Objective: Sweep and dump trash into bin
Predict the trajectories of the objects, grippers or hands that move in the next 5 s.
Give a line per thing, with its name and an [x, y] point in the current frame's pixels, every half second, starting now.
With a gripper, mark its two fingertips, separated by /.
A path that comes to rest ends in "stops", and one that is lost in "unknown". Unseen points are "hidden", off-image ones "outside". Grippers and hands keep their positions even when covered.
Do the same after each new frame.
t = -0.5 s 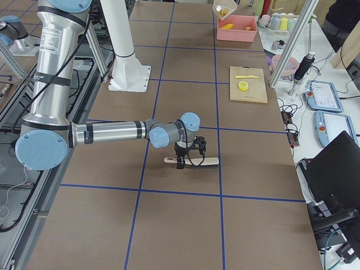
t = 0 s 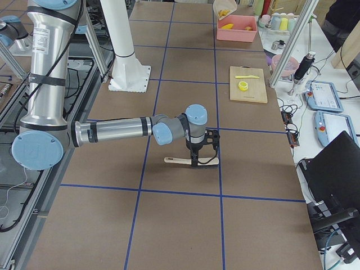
beige dustpan: [224, 7] [229, 5] [234, 3] [236, 5] [232, 17] [225, 30] [212, 43] [200, 57] [194, 62] [192, 64] [191, 65]
robot's left gripper: outside outside outside outside outside/[228, 0] [217, 31]/[213, 31] [203, 46]/[199, 46] [199, 48]/[195, 48] [196, 50]/[192, 50] [195, 51]/[189, 51] [198, 47]/[186, 47]
robot's right gripper: [193, 149]/[194, 165] [206, 155]/[204, 172] [205, 160]/[203, 178] [203, 168]/[202, 186] [200, 174]/[199, 192] [199, 172]/[199, 191] [199, 173]/[198, 192] [200, 170]/[198, 189] [199, 166]/[196, 185] stops

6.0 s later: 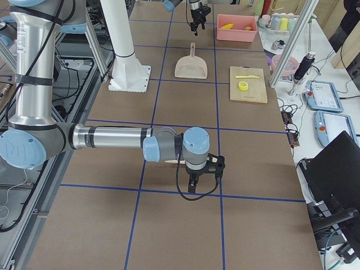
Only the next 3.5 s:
robot's left gripper: [203, 30]/[197, 36] [201, 26]/[200, 32] [201, 9]/[201, 14] outside/[197, 3] outside outside outside outside

